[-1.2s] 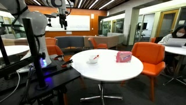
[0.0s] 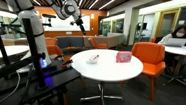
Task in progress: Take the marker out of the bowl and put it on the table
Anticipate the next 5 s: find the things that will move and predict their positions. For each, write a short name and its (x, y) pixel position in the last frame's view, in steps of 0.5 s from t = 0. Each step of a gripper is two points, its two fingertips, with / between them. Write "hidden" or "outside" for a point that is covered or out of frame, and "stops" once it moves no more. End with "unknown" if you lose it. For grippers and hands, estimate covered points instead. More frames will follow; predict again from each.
red marker: (95, 58) (95, 58) (95, 58) (95, 58) (95, 58) (95, 58) (95, 58) (95, 56) (94, 53) (95, 55) (95, 60)
gripper: (85, 35)/(84, 34) (91, 40)/(89, 40) (94, 45)/(91, 44) (95, 53)/(92, 51) (96, 56)/(93, 55) (96, 58)/(94, 56) (96, 58)/(96, 58) (96, 56)/(95, 56) (94, 53)/(94, 52) (97, 55)/(97, 55) (94, 60)/(95, 60)

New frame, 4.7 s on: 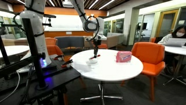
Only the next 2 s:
red marker: (95, 57) (96, 62) (99, 65) (100, 67) (100, 67)
gripper: (95, 58)/(96, 57) (96, 63)/(96, 62) (99, 66)/(99, 66) (106, 63)/(106, 60) (100, 50)/(100, 47)

